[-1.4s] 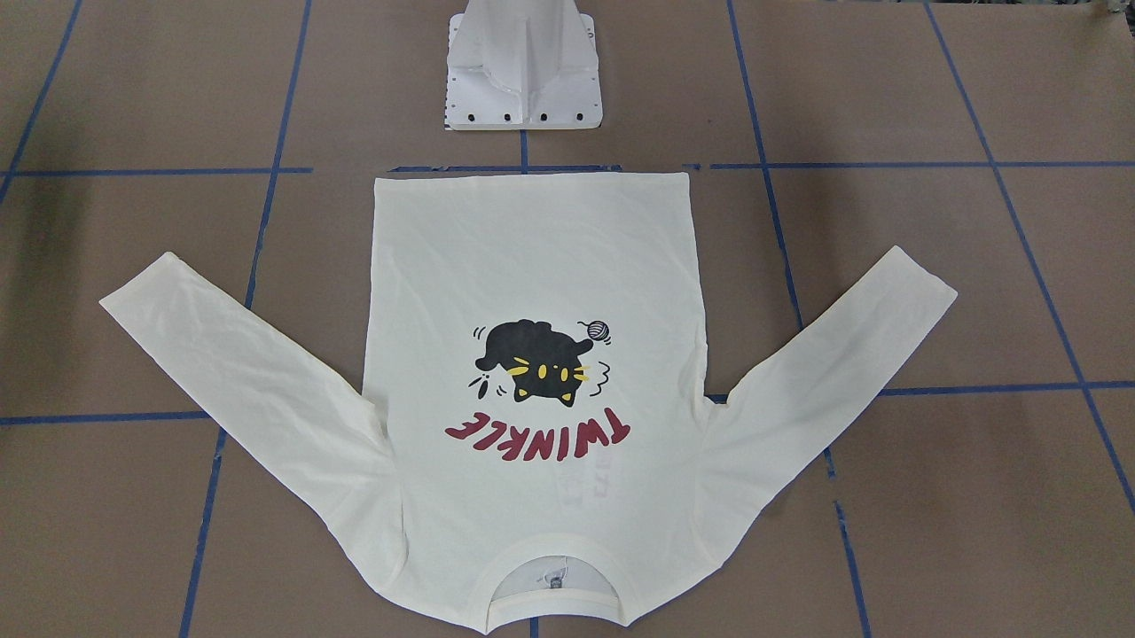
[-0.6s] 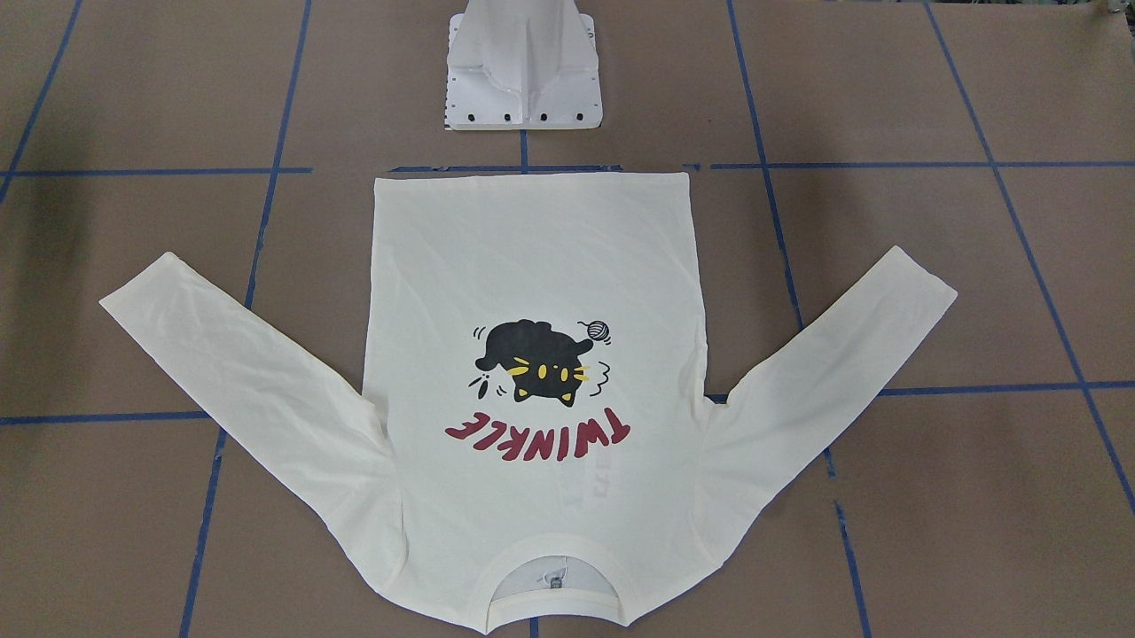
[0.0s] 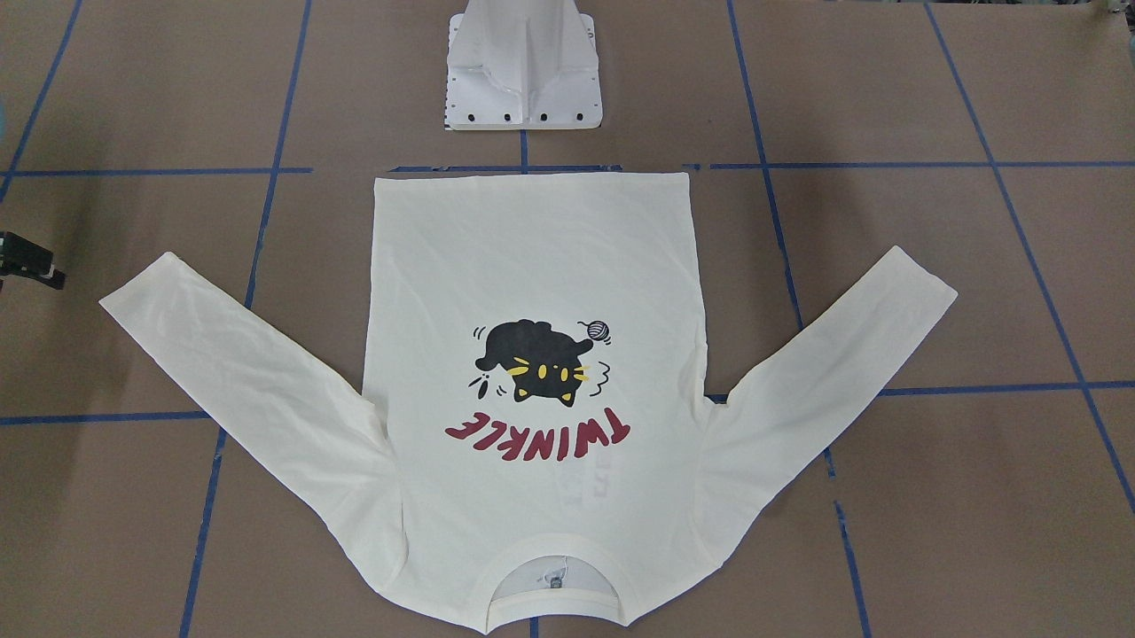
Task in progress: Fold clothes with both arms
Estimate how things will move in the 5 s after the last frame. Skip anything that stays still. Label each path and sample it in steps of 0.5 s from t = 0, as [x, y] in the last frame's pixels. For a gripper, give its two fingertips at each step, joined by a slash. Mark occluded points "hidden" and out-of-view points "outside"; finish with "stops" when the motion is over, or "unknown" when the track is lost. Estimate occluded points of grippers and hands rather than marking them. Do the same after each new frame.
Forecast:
cream long-sleeve cat shirt: [536, 401] [536, 401] [536, 401] [536, 401] [536, 401] [541, 402] [554, 403] [564, 404] stops
robot's left gripper: outside outside outside outside outside outside outside outside outside outside outside/[1104, 258]
robot's right gripper: [60, 283]/[0, 289] [116, 293]/[65, 294] [130, 301]/[96, 298] [139, 299]/[116, 298] [141, 292]/[141, 292] [241, 304]/[240, 304] [457, 335]/[455, 334] [636, 381]/[634, 381] [695, 379]/[694, 379] [707, 388]/[706, 388] [736, 386]/[698, 383]

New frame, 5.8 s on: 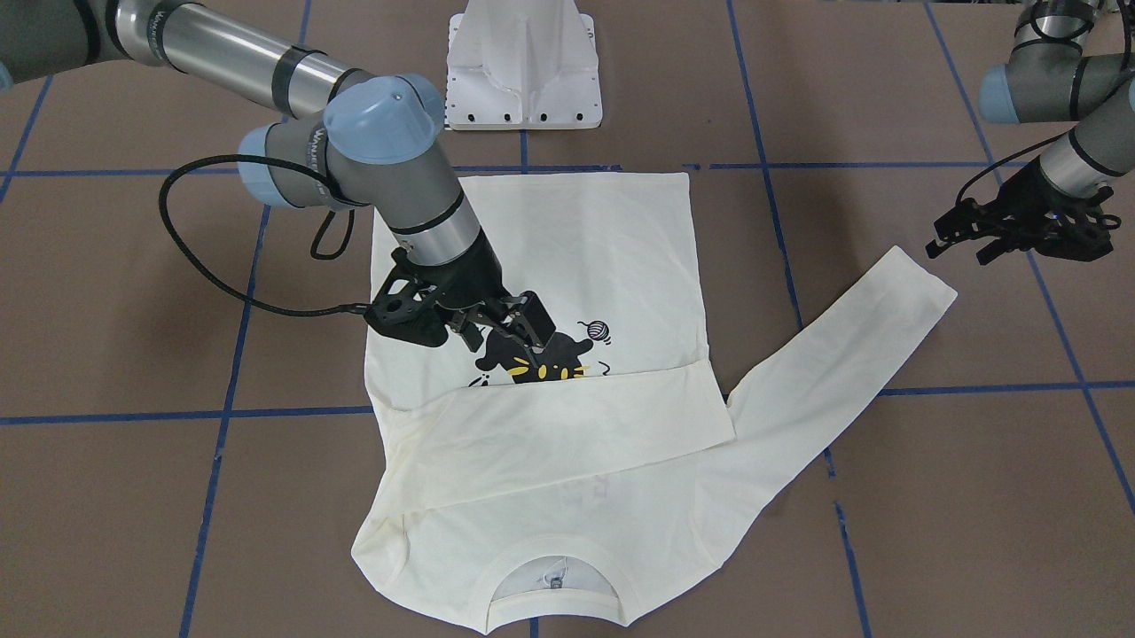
cream long-sleeve cat shirt: [567, 404] [567, 404] [567, 404] [567, 404] [567, 404] [567, 404] [564, 405] [555, 406] [547, 408] [543, 404] [539, 401]
robot's left gripper: [978, 263]/[929, 256] [974, 282]/[928, 278] [974, 297]/[931, 295] [962, 298]/[929, 296] [953, 297]/[928, 296] [918, 285]/[912, 284] [884, 279]/[882, 279] [732, 307]/[730, 307] [523, 324]/[520, 324] [402, 290]/[400, 290] [381, 309]/[376, 308]
robot's right gripper: [542, 362]/[483, 348] [510, 357]/[453, 344] [509, 355]/[451, 342] [478, 341]/[421, 330] [470, 338]/[413, 328] [468, 338]/[412, 328] [453, 341]/[396, 330] [358, 323]/[301, 318] [292, 325]/[234, 320] [258, 336]/[200, 329] [208, 342]/[148, 336]

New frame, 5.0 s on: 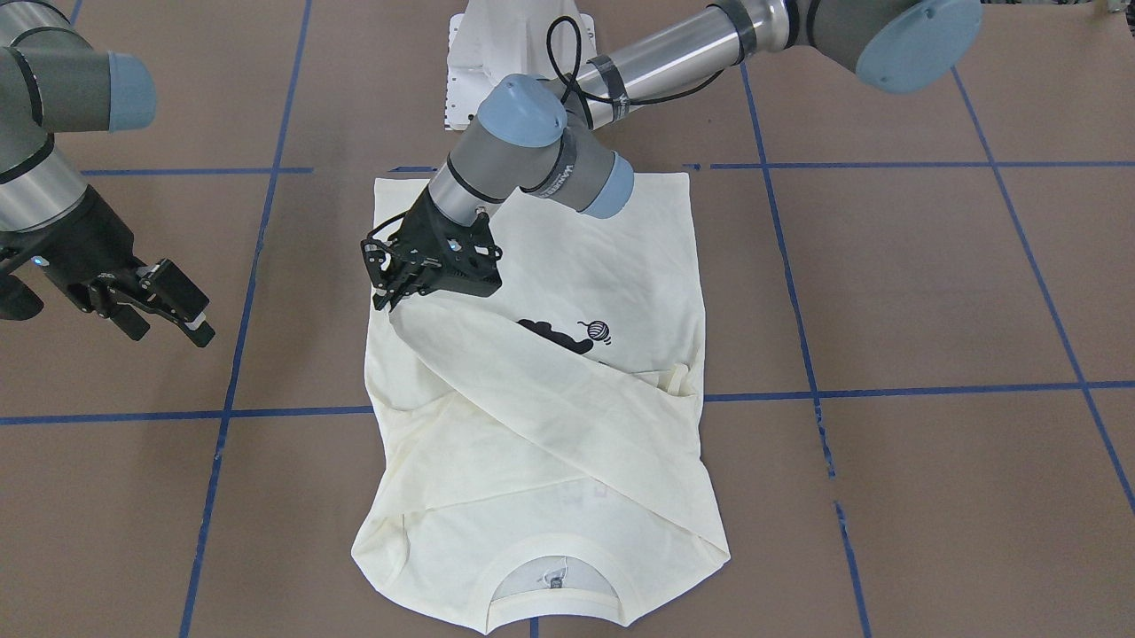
robot's left gripper: [381, 309]/[375, 309] [399, 308]/[366, 301] [528, 306]/[486, 292] [594, 312]/[557, 301] [604, 317]/[565, 306] [605, 317]/[565, 307] [605, 318]/[566, 307] [608, 317]/[569, 307] [664, 283]/[628, 279] [691, 213]/[656, 215] [695, 180]/[664, 186]
robot's right gripper: [208, 342]/[147, 336] [224, 334]/[166, 326] [362, 260]/[313, 250] [413, 188]/[375, 175] [405, 174]/[374, 160] [398, 180]/[371, 167] [389, 188]/[368, 177] [381, 183]/[381, 183] [385, 181]/[385, 181] stops

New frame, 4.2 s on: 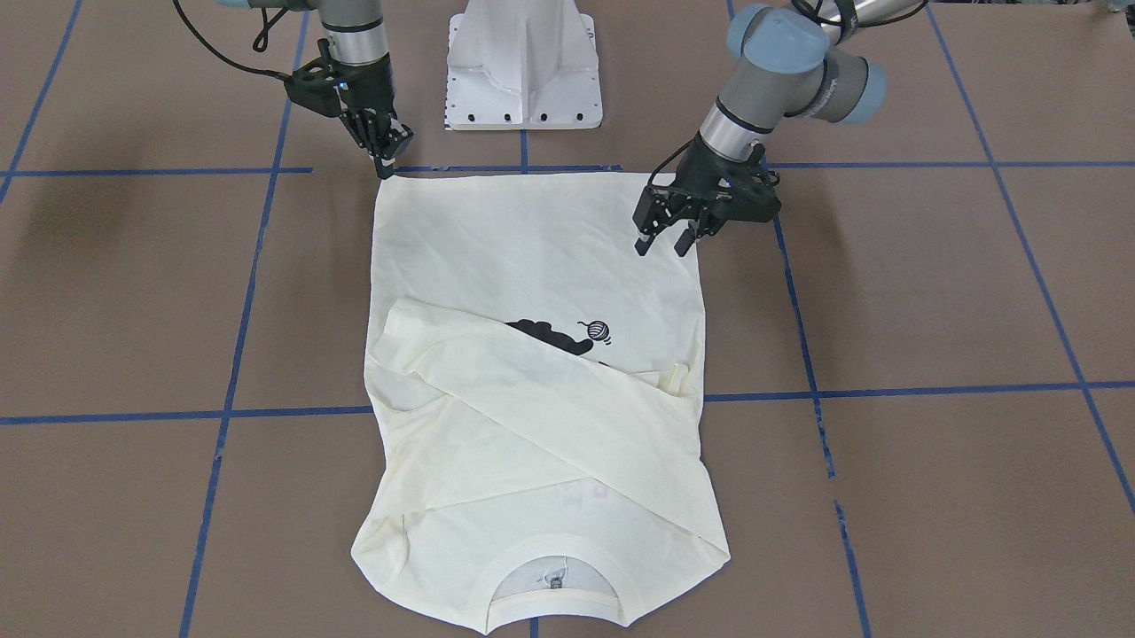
cream long-sleeve cat shirt: [539, 401] [539, 401] [539, 401] [539, 401] [539, 401] [539, 401] [533, 382] [520, 338] [512, 312] [510, 325] [508, 368]
robot's left gripper: [675, 256]/[639, 255] [696, 200]/[663, 204] [692, 175]/[663, 181] [687, 172]/[662, 178] [689, 174]/[665, 180] [683, 179]/[676, 181] [669, 170]/[669, 170] [661, 130]/[660, 130] [667, 78]/[667, 78] [642, 135]/[642, 135] [670, 244]/[669, 244]
robot's right gripper: [387, 178]/[386, 178] [387, 176]/[387, 176] [387, 176]/[387, 176] [385, 177]/[384, 177] [383, 178]/[383, 177] [381, 178]/[381, 178] [378, 178]/[378, 178] [365, 140]/[365, 140] [349, 81]/[349, 81] [359, 146]/[359, 146] [323, 289]/[323, 289]

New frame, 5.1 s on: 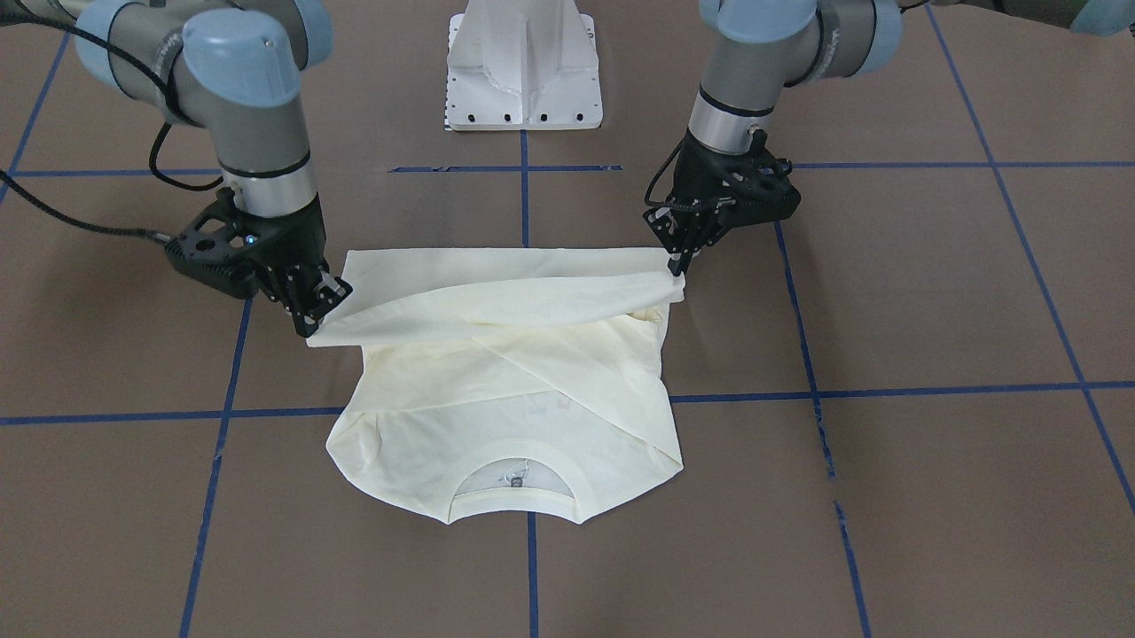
robot's left gripper: [675, 274]/[675, 275] [680, 371]/[679, 371] [680, 420]/[679, 420] [696, 440]/[695, 440] [716, 450]/[707, 452] [719, 444]/[696, 450] [719, 426]/[696, 430] [724, 425]/[700, 429] stops
robot's right gripper: [310, 333]/[310, 333] [302, 456]/[302, 455] [309, 484]/[309, 484] [313, 483]/[312, 482] [318, 483]/[317, 482] [333, 460]/[316, 453] [337, 346]/[309, 332] [351, 312]/[322, 298] [356, 314]/[330, 301] [348, 306]/[347, 306] [340, 271]/[340, 271]

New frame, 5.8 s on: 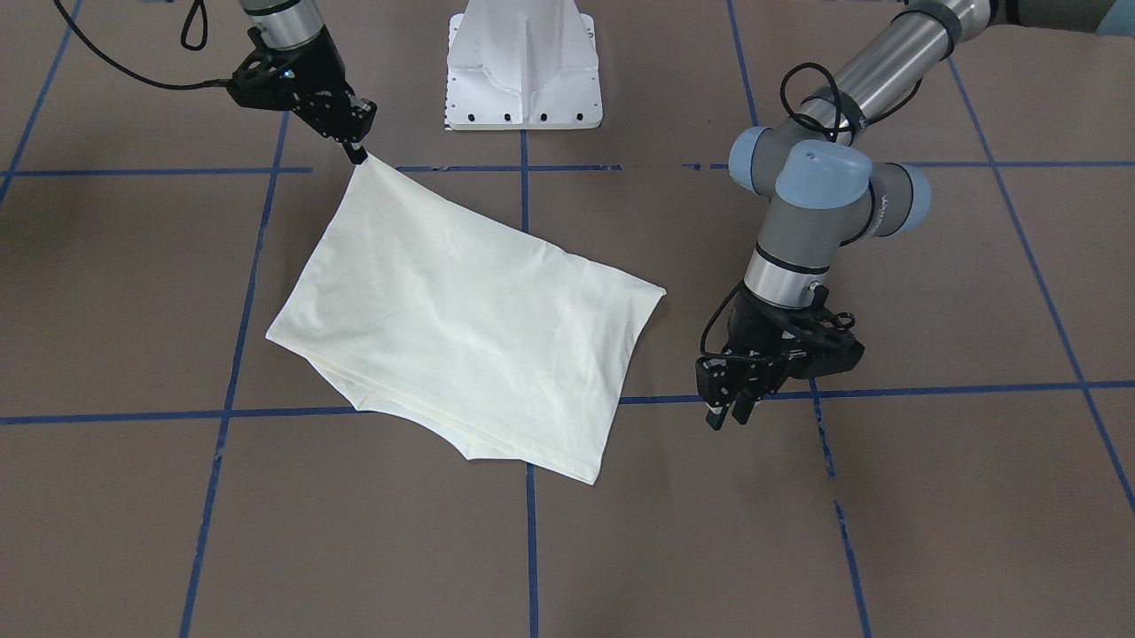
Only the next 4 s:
cream long-sleeve cat shirt: [466, 326] [453, 300] [439, 274] [433, 260] [434, 260] [443, 269] [474, 299] [505, 330] [530, 354]
robot's left gripper: [737, 423]/[713, 428] [728, 412]/[703, 416] [673, 299]/[647, 301] [622, 246]/[596, 250] [621, 250]/[599, 255] [620, 268]/[619, 269] [657, 345]/[656, 345] [657, 476]/[652, 478] [657, 452]/[634, 457]
robot's right gripper: [361, 163]/[361, 163] [367, 98]/[366, 98] [389, 75]/[361, 74] [371, 105]/[325, 102] [367, 117]/[321, 113] [364, 122]/[318, 117] [365, 122]/[319, 117] [370, 126]/[324, 122] [421, 164]/[377, 155]

